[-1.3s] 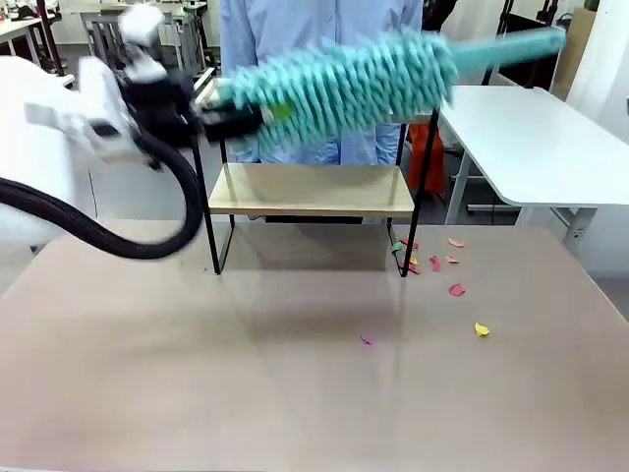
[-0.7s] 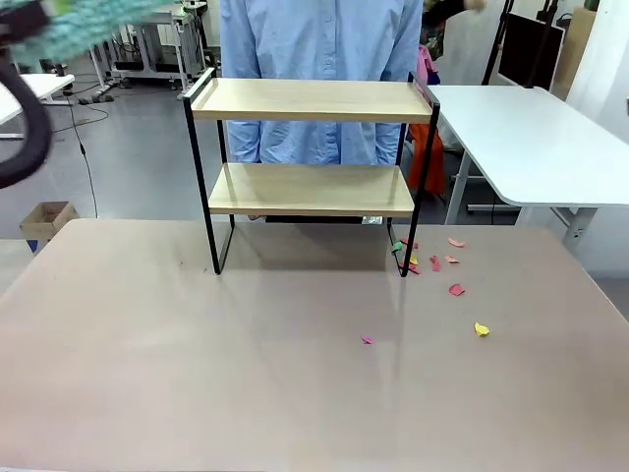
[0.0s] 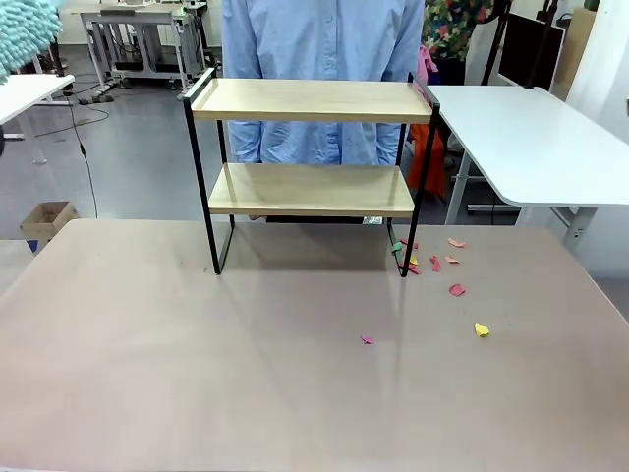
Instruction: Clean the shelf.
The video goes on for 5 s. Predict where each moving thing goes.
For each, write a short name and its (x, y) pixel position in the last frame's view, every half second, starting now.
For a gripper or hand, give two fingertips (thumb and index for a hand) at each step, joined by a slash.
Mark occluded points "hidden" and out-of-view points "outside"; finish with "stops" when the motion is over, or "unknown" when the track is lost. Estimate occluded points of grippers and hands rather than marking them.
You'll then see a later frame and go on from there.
teal chenille duster: (14, 33) (53, 131) (58, 147) (58, 148) (57, 148) (61, 147) (65, 149) (68, 151) (71, 153) (84, 154) (77, 150)
human hand: outside outside outside outside (86, 124)/(110, 157) (98, 119)/(118, 143) (107, 115)/(126, 133) (110, 115)/(130, 133) (114, 115)/(133, 134) (130, 117)/(148, 134) (126, 117)/(144, 134)
robot's left gripper: outside (39, 149)/(31, 150) (44, 163)/(37, 164) (46, 162)/(39, 163) (45, 162)/(38, 163) (45, 162)/(38, 163) (55, 161)/(20, 168) (29, 139)/outside outside outside outside

